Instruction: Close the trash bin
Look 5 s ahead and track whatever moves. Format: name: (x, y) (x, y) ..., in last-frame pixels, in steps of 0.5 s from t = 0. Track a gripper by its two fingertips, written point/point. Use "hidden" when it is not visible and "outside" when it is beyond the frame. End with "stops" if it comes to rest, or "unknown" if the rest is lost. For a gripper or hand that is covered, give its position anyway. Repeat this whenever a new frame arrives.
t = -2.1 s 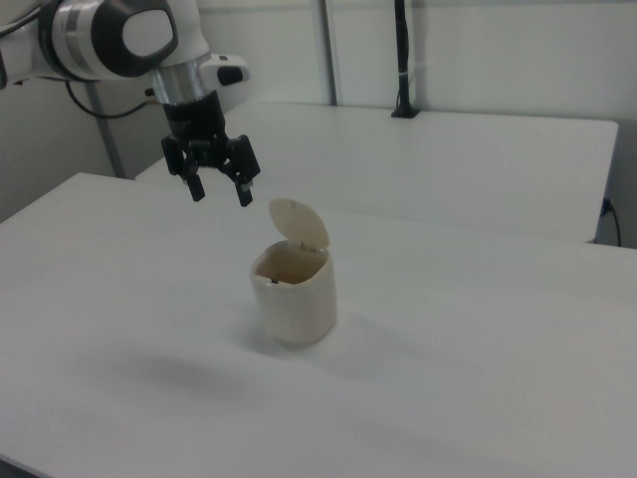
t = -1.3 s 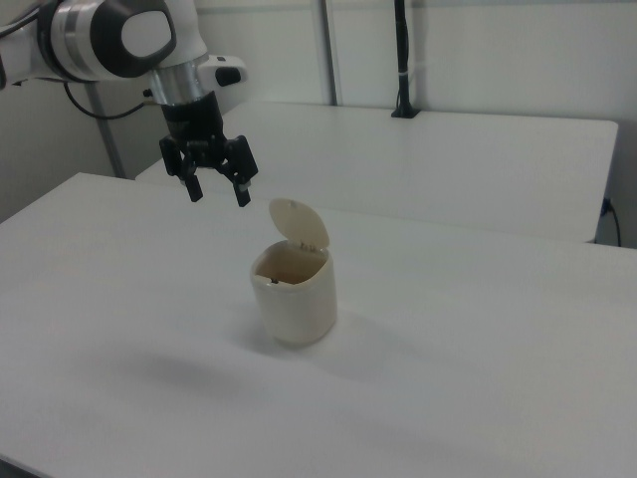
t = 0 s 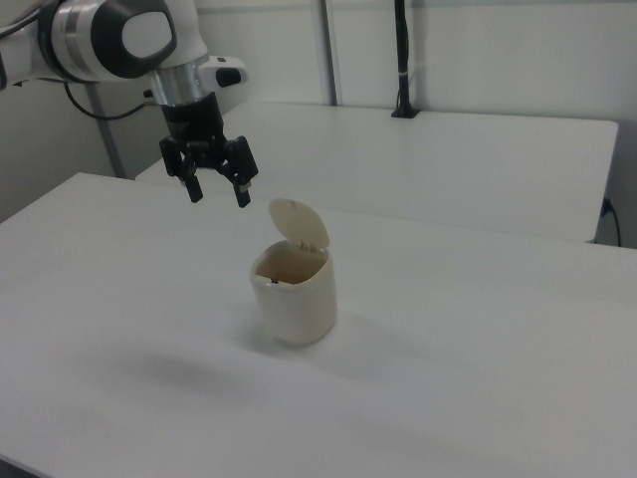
gripper: (244, 204)/(201, 200) (238, 210)/(194, 206) (236, 213)/(192, 209) (236, 213)/(192, 209) (236, 213)/(192, 209) (230, 221)/(186, 217) stops

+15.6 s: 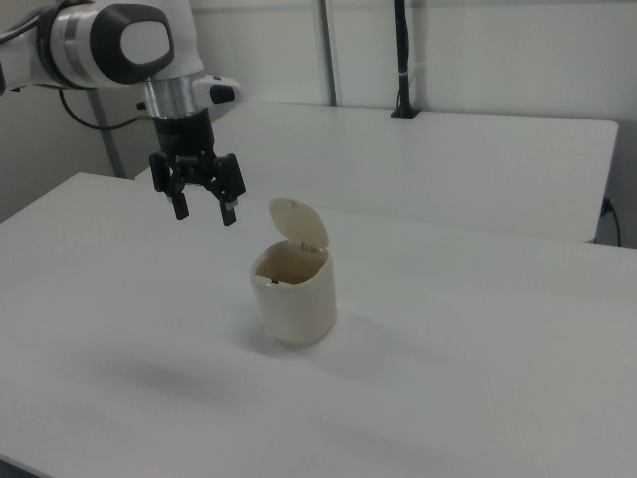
cream trash bin lid: (300, 224) (300, 224) (300, 224) (300, 224) (300, 224) (300, 224) (300, 224) (298, 231) (294, 245) (290, 258) (290, 260)
gripper: (229, 223)/(187, 218) (230, 223)/(187, 218) (228, 202)/(184, 198) (231, 193)/(188, 189) (228, 196)/(212, 194) (251, 182)/(250, 182) (287, 166)/(287, 166) (297, 192)/(296, 192) (297, 221)/(297, 221) (303, 258)/(303, 258) (305, 268)/(304, 268)

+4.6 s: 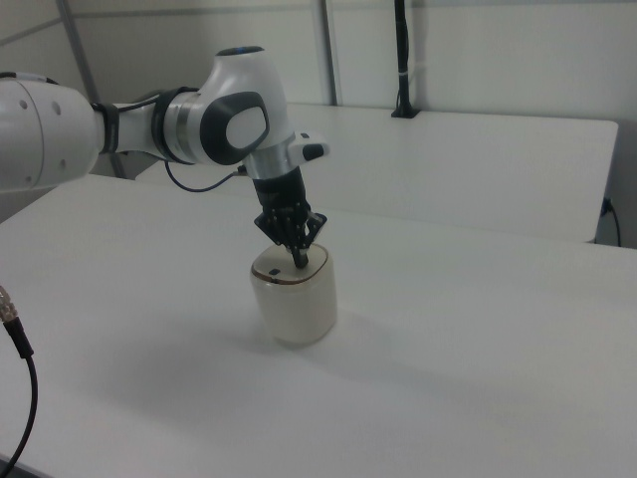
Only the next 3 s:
gripper: (304, 264)/(304, 264) (305, 268)/(304, 268) (291, 265)/(290, 265) (283, 270)/(283, 270) (283, 268)/(283, 268) (242, 217)/(241, 217) (210, 197)/(204, 197)

